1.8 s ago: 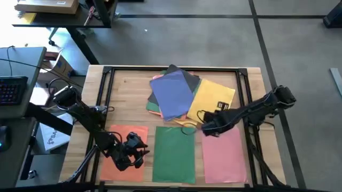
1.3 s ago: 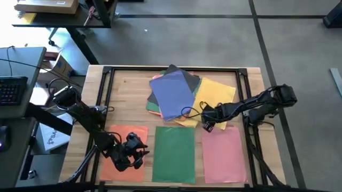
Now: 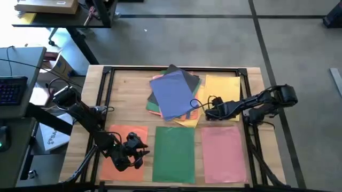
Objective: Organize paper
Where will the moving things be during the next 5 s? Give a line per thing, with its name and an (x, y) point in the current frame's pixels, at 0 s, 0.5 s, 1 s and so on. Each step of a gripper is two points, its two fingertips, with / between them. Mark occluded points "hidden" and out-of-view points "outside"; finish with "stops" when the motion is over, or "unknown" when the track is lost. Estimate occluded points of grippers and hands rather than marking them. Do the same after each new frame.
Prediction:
left gripper: (148, 146)/(149, 151) (148, 146)/(149, 152) (149, 144)/(151, 149) (156, 132)/(158, 136) (164, 121)/(166, 123) (164, 118)/(167, 119) (164, 115)/(167, 117) (163, 114)/(166, 115) (163, 113)/(166, 114) stops
right gripper: (215, 113)/(217, 111) (215, 112)/(217, 110) (213, 112)/(217, 110) (209, 115)/(214, 113) (205, 118)/(212, 115) stops

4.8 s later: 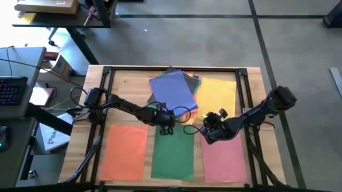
blue paper sheet: (173, 93) (173, 92) (174, 91) (174, 91) (174, 90) (174, 90) (173, 91) (167, 93) (163, 94) stops
left gripper: (163, 111)/(166, 113) (163, 110)/(165, 111) (162, 109)/(165, 110) (162, 108)/(165, 109) (162, 107)/(165, 108) (162, 107)/(165, 108) (161, 108)/(164, 109) (152, 109)/(154, 110) (145, 110)/(149, 113) stops

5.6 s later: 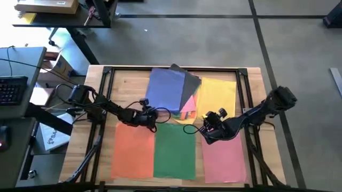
blue paper sheet: (165, 90) (164, 90) (132, 91) (129, 93) (129, 93) (130, 91) (132, 90) (131, 92) (131, 94) stops
left gripper: (149, 108)/(151, 110) (146, 107)/(148, 108) (122, 109)/(125, 109) (118, 110)/(121, 111) (118, 110)/(121, 111) (120, 108)/(123, 109) (122, 105)/(125, 106) (122, 107)/(126, 108) (122, 109)/(126, 110) (122, 110)/(127, 113) (124, 122)/(127, 124)
right gripper: (204, 118)/(211, 115) (204, 118)/(211, 115) (203, 118)/(211, 114) (203, 118)/(211, 114) (203, 118)/(211, 114) (203, 118)/(211, 114) (203, 117)/(211, 114) (203, 117)/(211, 114) (203, 117)/(211, 114) (203, 117)/(211, 114) (198, 125)/(204, 123)

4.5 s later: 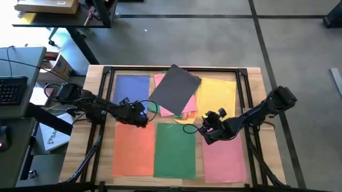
left gripper: (122, 110)/(127, 113) (124, 122)/(127, 124) (125, 134)/(128, 136) (126, 145)/(129, 148) (127, 146)/(129, 148) (129, 146)/(132, 149) (133, 144)/(136, 147) (136, 142)/(139, 146) stops
right gripper: (203, 117)/(211, 114) (198, 125)/(204, 123) (194, 132)/(197, 133) (190, 140)/(190, 143) (189, 140)/(189, 143) (189, 141)/(189, 144) (188, 135)/(188, 139) (184, 124)/(184, 129) (174, 116)/(175, 121) (171, 113)/(173, 117) (171, 110)/(172, 114)

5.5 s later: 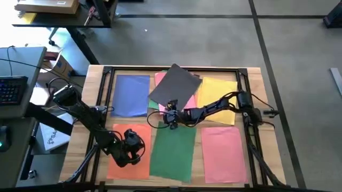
green paper sheet: (173, 152) (173, 152) (173, 152) (173, 152) (173, 152) (173, 152) (172, 149) (170, 146) (169, 146) (170, 147) (173, 150)
left gripper: (137, 141)/(140, 146) (137, 141)/(140, 146) (137, 141)/(140, 146) (137, 141)/(140, 146) (137, 141)/(140, 146) (137, 141)/(140, 146) (137, 141)/(140, 146) (137, 141)/(140, 146) (139, 141)/(142, 146) (144, 141)/(148, 146) (144, 141)/(148, 146)
right gripper: (172, 110)/(173, 113) (172, 111)/(173, 113) (172, 110)/(174, 113) (177, 111)/(178, 113) (178, 114)/(180, 117) (176, 118)/(178, 122) (174, 121)/(177, 125) (173, 120)/(177, 124) (173, 122)/(176, 125) (176, 128)/(178, 131) (180, 134)/(182, 137)

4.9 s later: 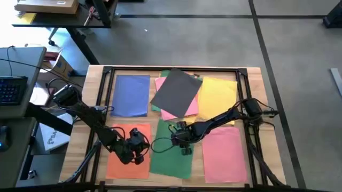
left gripper: (144, 141)/(148, 146) (144, 141)/(148, 146) (144, 141)/(148, 146) (144, 141)/(148, 146) (144, 141)/(148, 146) (144, 141)/(148, 146) (144, 141)/(148, 146) (144, 141)/(148, 146) (149, 129)/(153, 132) (154, 115)/(160, 120) (157, 111)/(162, 117)
right gripper: (180, 134)/(182, 137) (181, 136)/(183, 139) (179, 133)/(182, 137) (175, 123)/(178, 127) (173, 116)/(176, 120) (173, 114)/(176, 117) (173, 112)/(175, 114) (173, 111)/(176, 113) (173, 114)/(175, 117) (174, 116)/(176, 119) (175, 118)/(178, 120)

